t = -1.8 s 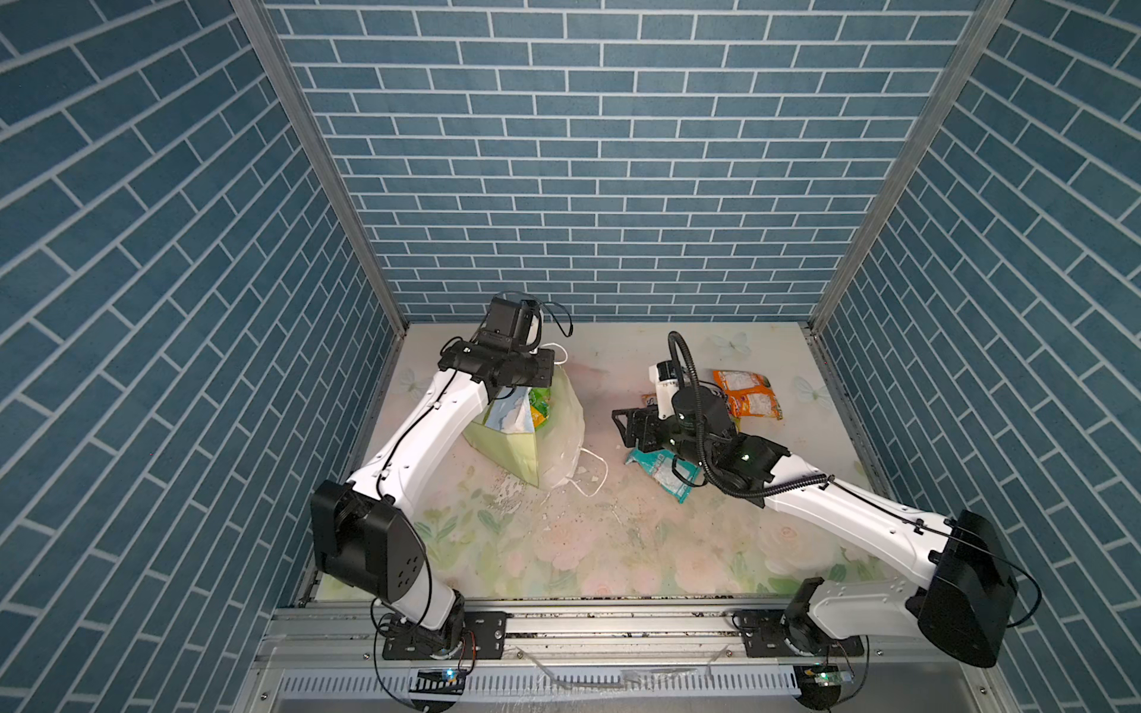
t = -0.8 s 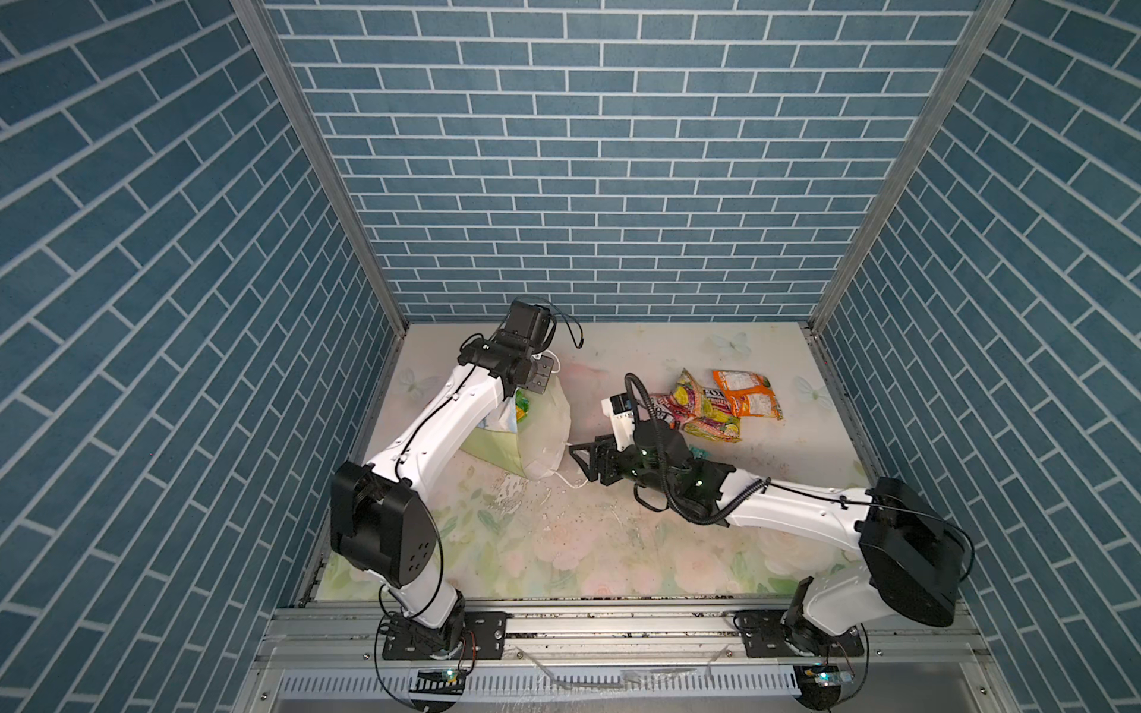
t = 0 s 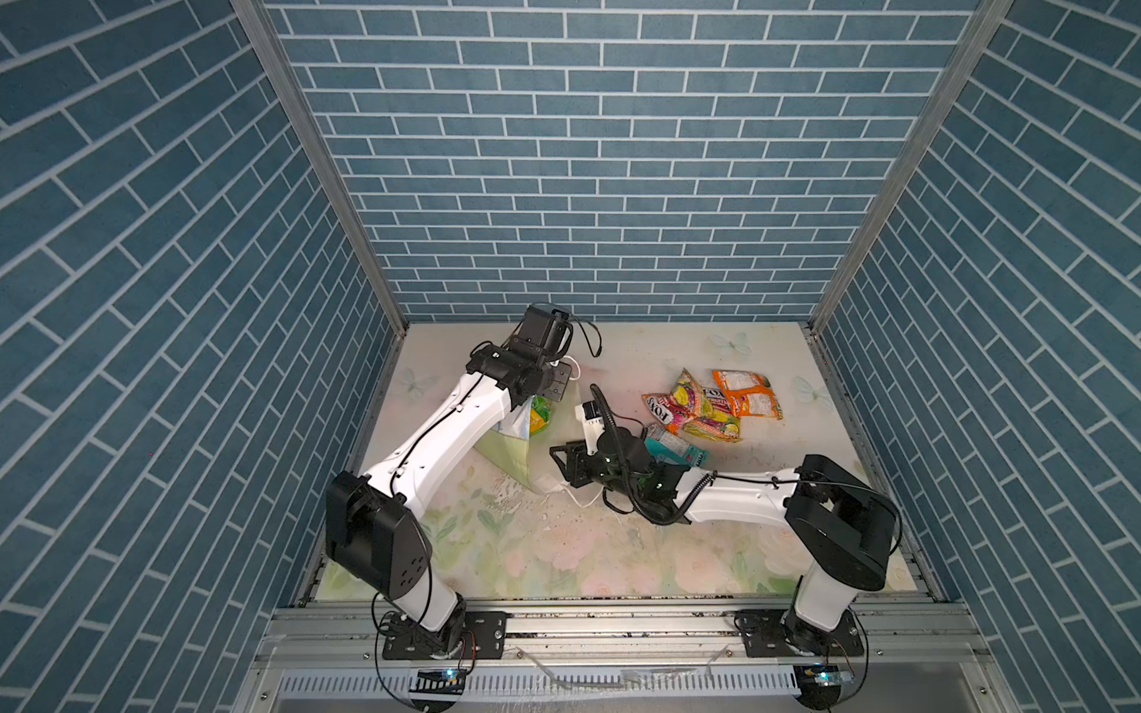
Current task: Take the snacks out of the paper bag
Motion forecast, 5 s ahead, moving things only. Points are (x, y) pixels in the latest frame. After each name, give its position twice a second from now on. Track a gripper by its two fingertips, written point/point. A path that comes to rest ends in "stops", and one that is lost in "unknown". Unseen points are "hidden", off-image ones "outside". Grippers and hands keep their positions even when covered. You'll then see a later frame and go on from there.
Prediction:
green chip bag: (533, 417) (537, 417) (543, 420) (547, 422) stops
robot's left gripper: (548, 374)/(549, 375) (551, 375)/(553, 376) (557, 377)/(558, 377) (560, 378)/(562, 378) (563, 378)/(565, 379) stops
robot's right gripper: (550, 451)/(565, 447) (547, 445)/(561, 441) (547, 429)/(560, 427) (548, 425)/(573, 421) (550, 422)/(573, 419) (547, 419)/(564, 416) (551, 419)/(557, 418) (553, 418)/(554, 418) (560, 416)/(561, 416) (557, 418)/(571, 416) (555, 412)/(571, 409)

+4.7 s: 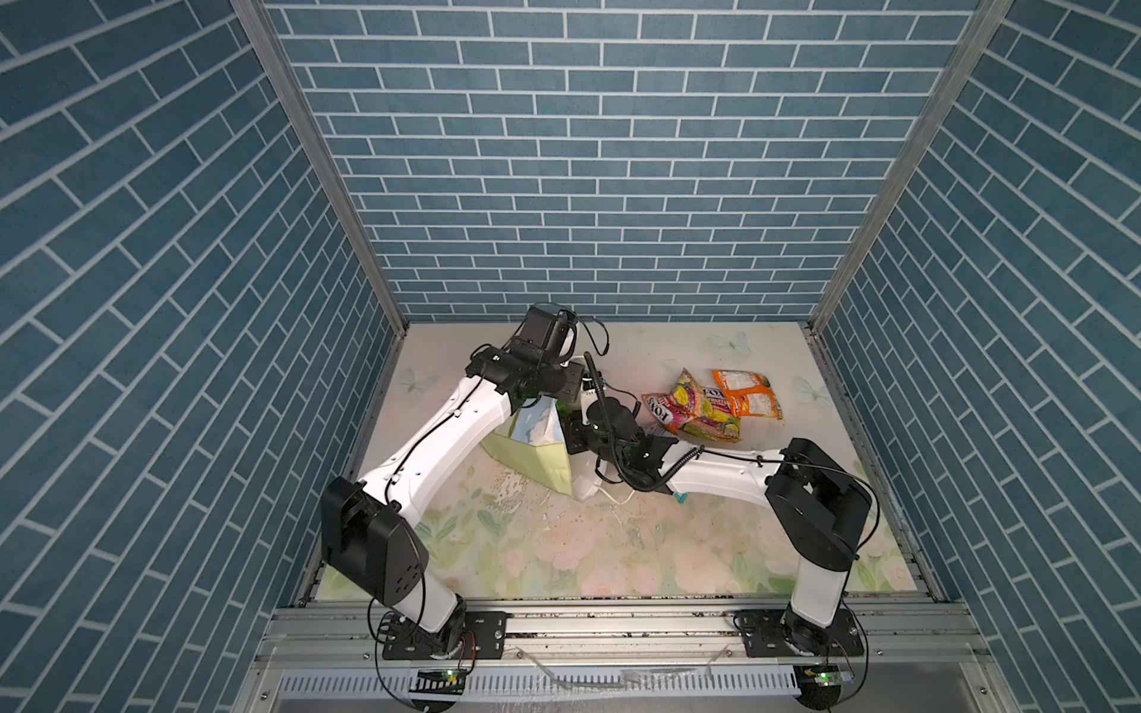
paper bag: (544, 435) (547, 436) (550, 437) (551, 436) (548, 435) (543, 434) (538, 432) (527, 429) (518, 426) stops
green chip bag: (554, 424) (556, 425) (558, 426) (562, 426) (564, 427) (570, 429) (580, 432) (585, 427) (598, 409) (628, 396) (684, 404)
robot's left gripper: (570, 378)/(571, 378) (575, 375)/(576, 376) (578, 380)/(579, 380) (577, 377)/(578, 377) (571, 379)/(572, 379) (567, 378)/(569, 379) (562, 379)/(563, 379) (547, 373)/(548, 374) (534, 371)/(535, 371) stops
robot's right gripper: (555, 416)/(572, 413) (559, 411)/(571, 410) (566, 415)/(567, 415) (573, 416)/(574, 416) (579, 409)/(580, 409) (589, 410)/(590, 409) (603, 409)/(604, 409) (607, 403)/(608, 403) (622, 399)/(623, 399) (655, 380)/(656, 380) (703, 399)/(704, 399)

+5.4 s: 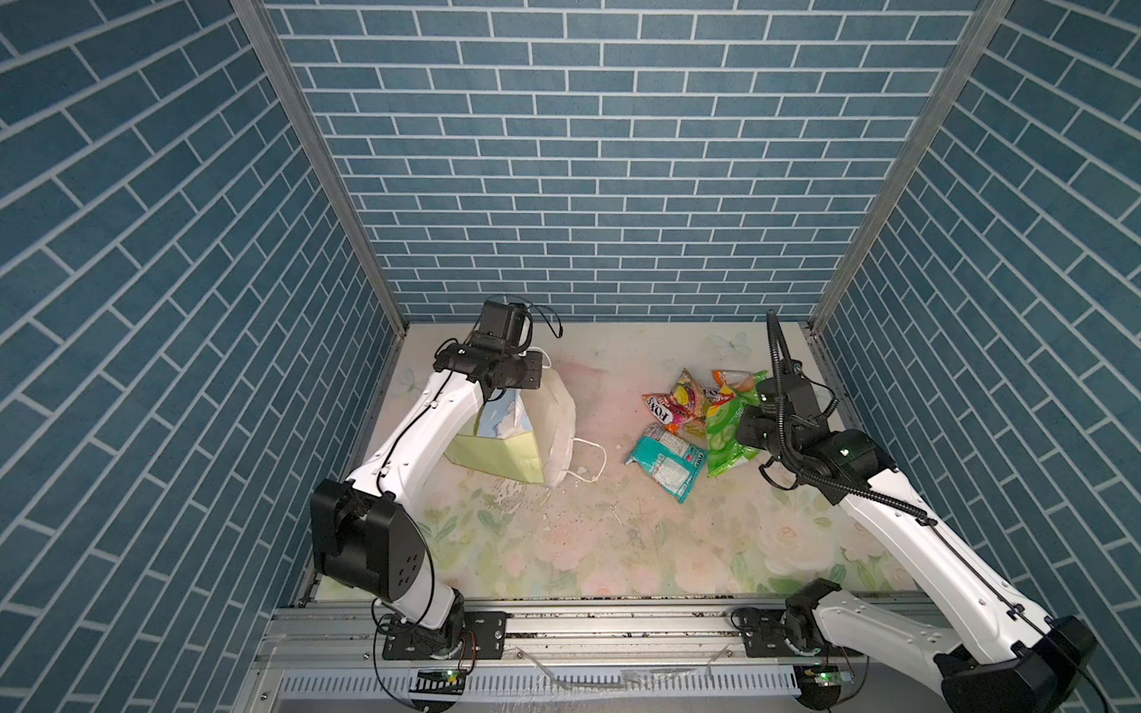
green chip bag: (738, 424) (765, 445) stops
robot's right gripper: (754, 416)/(755, 416) (781, 430)/(782, 430) (746, 428)/(752, 429) (718, 409)/(746, 414) (698, 388)/(727, 393) (634, 401)/(658, 399) (597, 416)/(621, 409) (598, 415)/(621, 407) (573, 434)/(596, 420) (546, 439)/(567, 423) (531, 444)/(552, 427)

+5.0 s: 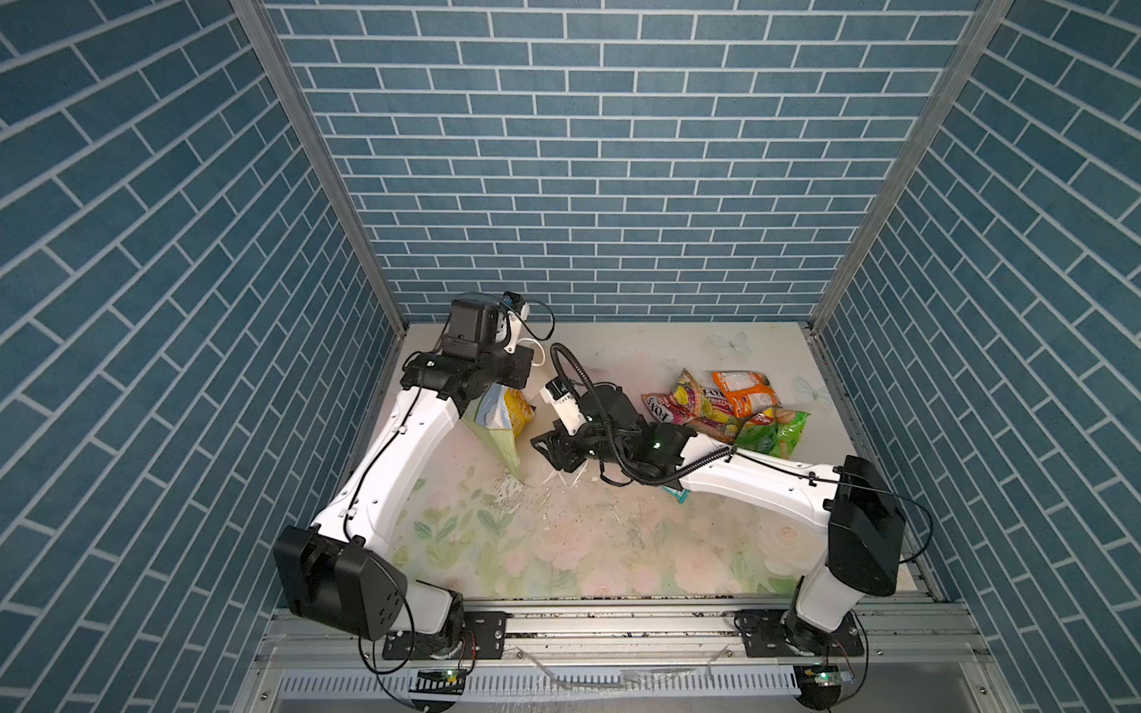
robot's right gripper: (531, 444)/(552, 427) (527, 451)/(547, 434) (525, 445)/(547, 428) (525, 450)/(548, 432) (514, 447)/(538, 429) (509, 446)/(534, 429) (508, 435)/(535, 420) (512, 422)/(544, 406) (509, 417)/(538, 403) (528, 408)/(530, 407) (537, 409)/(538, 408)

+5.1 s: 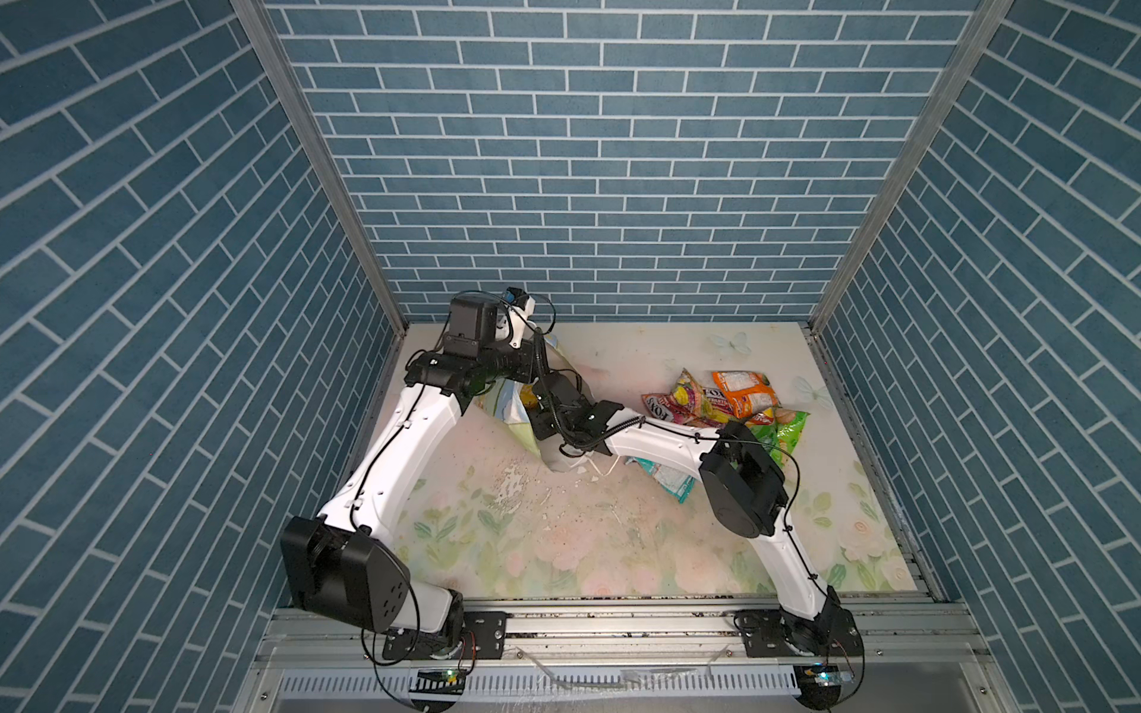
yellow snack bag: (530, 401) (535, 393) (537, 388) (537, 384) (537, 381) (537, 380) (538, 379) (543, 378) stops
purple snack packet: hidden (533, 419) (532, 418) (529, 414) (525, 411) (524, 410) (527, 412) (533, 416) (541, 419) (547, 420) (562, 422)
robot's left gripper: (539, 352)/(540, 353) (540, 352)/(541, 353) (539, 352)/(540, 352) (536, 352)/(537, 352) (532, 352)/(533, 352) (529, 351)/(531, 351) (524, 349)/(525, 349) (519, 349)/(520, 349) stops
robot's right gripper: (538, 407)/(539, 407) (544, 399)/(545, 399) (548, 398)/(549, 398) (549, 397)/(550, 397) (551, 397)/(552, 397) (548, 397)/(549, 396) (547, 394)/(548, 393) (549, 390)/(550, 390) (552, 388)/(553, 387) (552, 386)/(553, 386) (549, 375)/(550, 374)

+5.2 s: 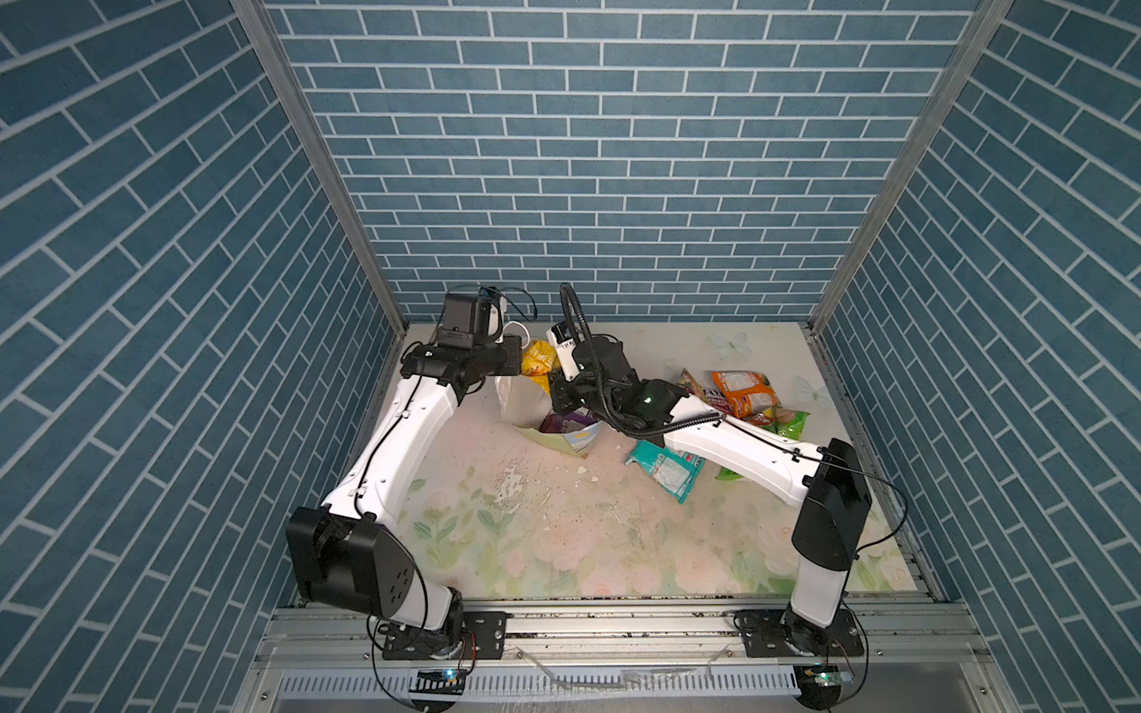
yellow snack bag: (546, 367) (546, 367) (544, 367) (545, 366) (550, 359) (555, 348) (560, 345) (565, 341) (561, 326) (560, 311) (563, 305)
robot's right gripper: (549, 374)/(549, 374) (550, 376)/(551, 375) (551, 371)/(551, 371) (547, 378)/(548, 378) (558, 370)/(559, 370) (564, 357)/(564, 357) (564, 355)/(565, 355) (572, 354)/(573, 354) (565, 332)/(566, 332) (565, 323)/(566, 323) (579, 311)/(579, 311)

